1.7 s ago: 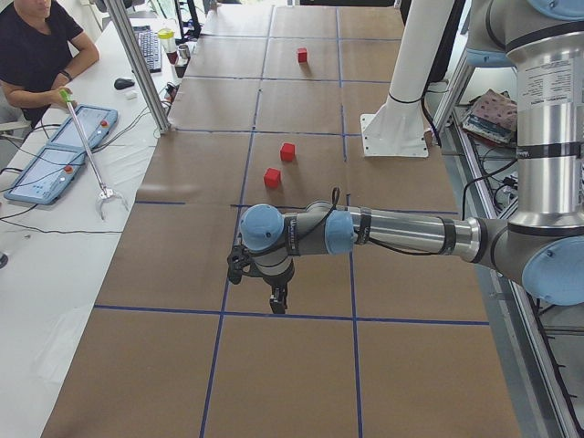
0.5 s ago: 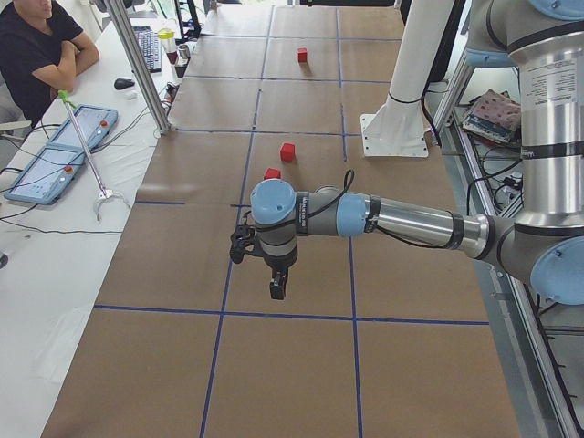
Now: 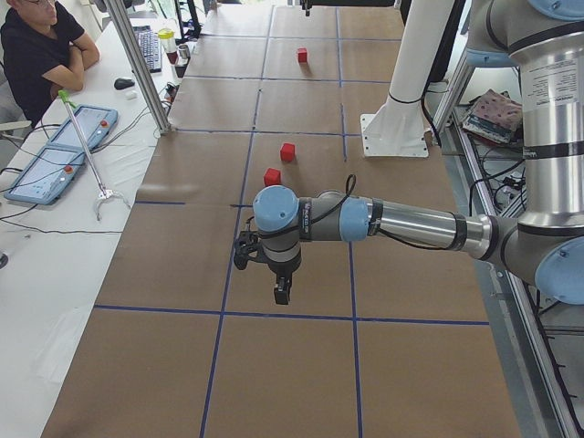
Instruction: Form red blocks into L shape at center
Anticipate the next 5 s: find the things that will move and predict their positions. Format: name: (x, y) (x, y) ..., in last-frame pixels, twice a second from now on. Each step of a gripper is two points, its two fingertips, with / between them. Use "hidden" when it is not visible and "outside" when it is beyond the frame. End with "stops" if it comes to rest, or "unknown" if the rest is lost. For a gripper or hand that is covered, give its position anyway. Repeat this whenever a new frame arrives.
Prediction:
red cube: (302, 55) (302, 55) (302, 55) (302, 55) (302, 55) (302, 56) (301, 61) (299, 66) (300, 91) (301, 114) (302, 123)
robot's left gripper: (285, 299)/(290, 267) (285, 297)/(290, 265) (284, 294)/(289, 262) (284, 294)/(289, 262) (284, 294)/(289, 262) (284, 293)/(289, 261) (284, 293)/(289, 261) (283, 292)/(289, 261) (281, 290)/(288, 259) (278, 286)/(286, 256) (277, 285)/(286, 255)
robot's right gripper: (309, 17)/(306, 10) (309, 33)/(305, 26) (307, 47)/(303, 39) (308, 56)/(304, 47) (305, 57)/(302, 48) (303, 59)/(300, 50) (303, 59)/(301, 54) (299, 68)/(297, 64) (302, 97)/(302, 92) (297, 121)/(299, 115) (299, 128)/(300, 122)

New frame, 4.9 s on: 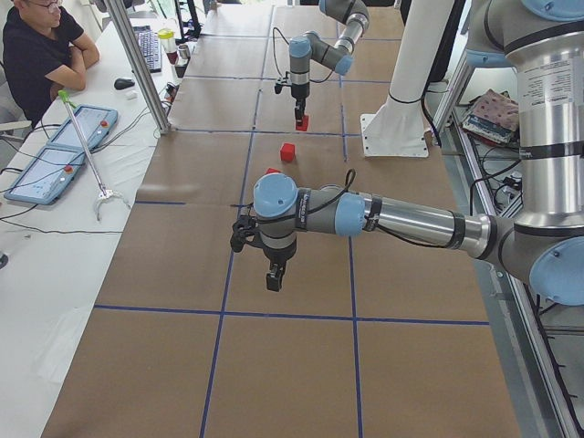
robot's left gripper: (277, 286)/(286, 256) (278, 285)/(286, 255) (278, 285)/(287, 255) (278, 285)/(287, 255) (272, 277)/(282, 248) (257, 236)/(268, 210) (270, 181)/(279, 160) (289, 152)/(297, 134) (288, 153)/(295, 137) (284, 156)/(291, 141) (284, 159)/(291, 144)
robot's right gripper: (298, 127)/(300, 121) (299, 130)/(301, 123) (301, 132)/(302, 125) (301, 133)/(303, 124) (301, 128)/(303, 117) (307, 98)/(310, 89) (308, 78)/(310, 69) (310, 72)/(312, 63) stops

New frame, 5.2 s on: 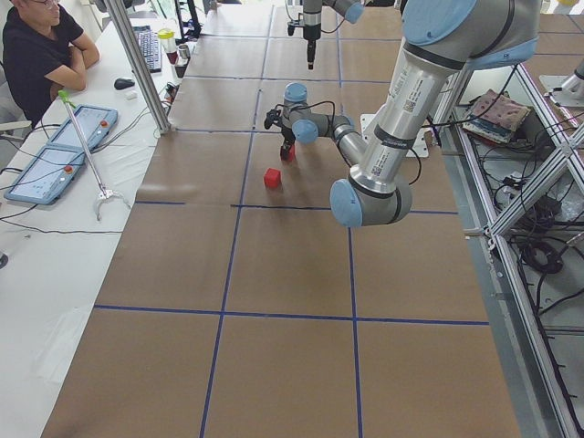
red cube: (287, 152) (283, 140) (281, 131) (286, 128) (289, 127) (290, 128) (292, 129) stops
robot's left gripper: (285, 159)/(292, 145) (284, 147)/(288, 138) (280, 136)/(282, 127) (286, 135)/(288, 126) (289, 134)/(290, 125) (291, 134)/(292, 126) (291, 135)/(292, 126) (292, 134)/(292, 125) (294, 134)/(295, 126) (295, 136)/(296, 125) (296, 133)/(298, 119)

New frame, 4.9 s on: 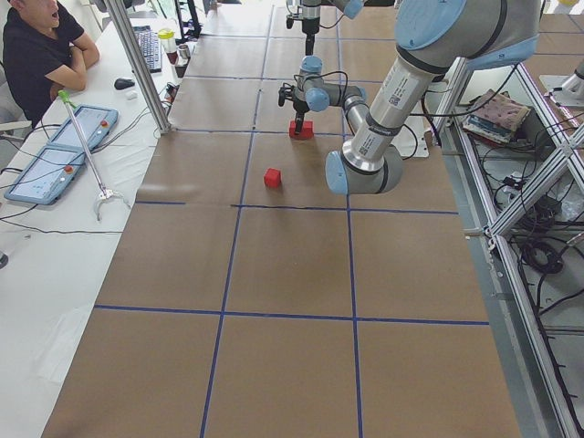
red cube: (272, 178) (272, 178) (272, 178) (272, 178) (272, 178) (272, 178) (272, 174) (272, 167) (273, 161) (278, 151) (284, 142)
robot's left gripper: (296, 135)/(297, 121) (294, 126)/(296, 111) (279, 139)/(285, 124) (267, 166)/(275, 151) (263, 178)/(272, 162) (264, 182)/(271, 167) (267, 183)/(274, 167) (269, 180)/(274, 169) (271, 166)/(272, 156) (285, 155)/(277, 148) (294, 145)/(282, 141)

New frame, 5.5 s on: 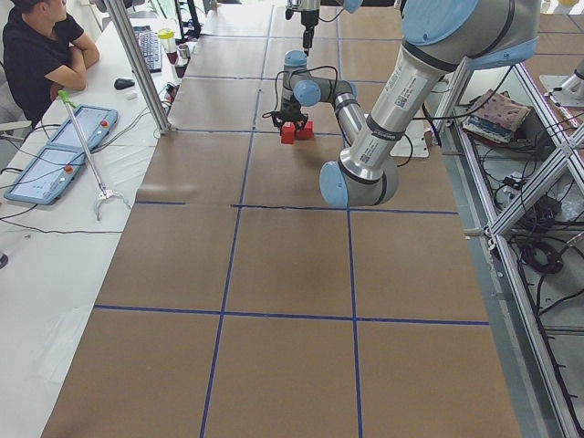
robot's left gripper: (294, 137)/(282, 135) (296, 137)/(284, 137) (301, 136)/(289, 136) (303, 136)/(291, 135) (303, 135)/(291, 135) (302, 136)/(290, 136) (305, 133)/(286, 132) (299, 123)/(279, 122) (294, 118)/(273, 113) (285, 141)/(265, 129) (263, 182)/(249, 164)
robot's right gripper: (307, 58)/(310, 50) (306, 58)/(310, 50) (306, 58)/(310, 51) (306, 59)/(310, 51) (306, 59)/(310, 51) (306, 59)/(310, 51) (306, 59)/(310, 51) (306, 58)/(310, 50) (298, 49)/(303, 42) (283, 34)/(288, 27) (280, 12)/(283, 6)

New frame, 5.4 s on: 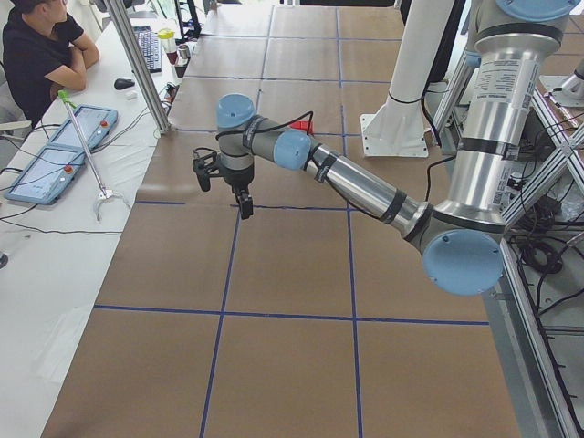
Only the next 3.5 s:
robot's left gripper: (245, 218)/(237, 194) (223, 290)/(233, 259) (246, 325)/(254, 290) (255, 322)/(262, 288) (265, 322)/(270, 288) (266, 317)/(271, 283) stops
robot's right gripper: (284, 4)/outside (289, 5)/outside (291, 8)/(292, 0) (296, 9)/(297, 2) (301, 8)/(302, 1) stops

